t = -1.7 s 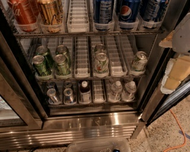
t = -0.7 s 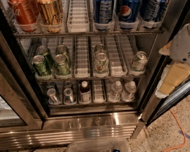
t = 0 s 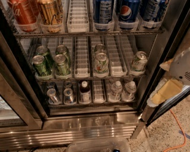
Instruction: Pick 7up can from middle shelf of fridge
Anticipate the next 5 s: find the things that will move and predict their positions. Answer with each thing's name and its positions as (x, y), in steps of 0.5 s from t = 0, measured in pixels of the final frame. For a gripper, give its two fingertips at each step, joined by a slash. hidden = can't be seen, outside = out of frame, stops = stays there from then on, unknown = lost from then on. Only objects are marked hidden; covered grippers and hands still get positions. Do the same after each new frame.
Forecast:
robot gripper with yellow fingers: (150, 104)/(160, 66) (140, 106)/(157, 71) (134, 106)/(155, 76) (131, 106)/(155, 80) (128, 105)/(154, 84) (121, 103)/(152, 86) (121, 101)/(154, 86) (123, 98)/(159, 85) (124, 96)/(161, 84) (125, 92)/(162, 82) (125, 88)/(162, 80)

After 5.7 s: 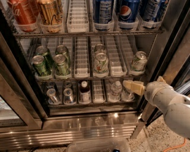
robot gripper with yellow fingers: (123, 83)/(160, 77) (118, 81)/(155, 76) (114, 78)/(150, 75) (114, 77)/(150, 76) (115, 75)/(151, 77) (116, 73)/(152, 77) (117, 72)/(152, 77) (117, 71)/(151, 76) (119, 69)/(147, 73) (122, 67)/(143, 71) (119, 66)/(144, 68)

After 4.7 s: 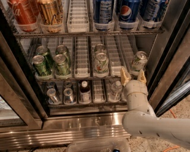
white and green 7up can: (139, 62) (138, 62) (138, 62) (139, 62) (139, 62) (139, 62) (139, 61) (139, 61) (139, 59) (141, 56) (143, 54)
robot gripper with yellow fingers: (122, 67)/(142, 70) (119, 65)/(144, 68) (120, 65)/(145, 67) (121, 64)/(146, 66) (125, 62)/(148, 64) (128, 61)/(150, 64) (129, 61)/(147, 63) (129, 61)/(147, 63) (130, 58)/(148, 61) (132, 54)/(151, 58) (133, 51)/(152, 56)

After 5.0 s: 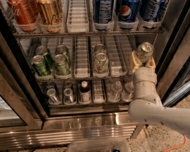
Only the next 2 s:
white and green 7up can: (143, 54) (143, 53) (140, 54) (137, 56) (135, 56)
robot gripper with yellow fingers: (133, 51)/(152, 56) (133, 50)/(152, 55) (129, 52)/(149, 58) (126, 54)/(145, 60) (125, 53)/(145, 61)

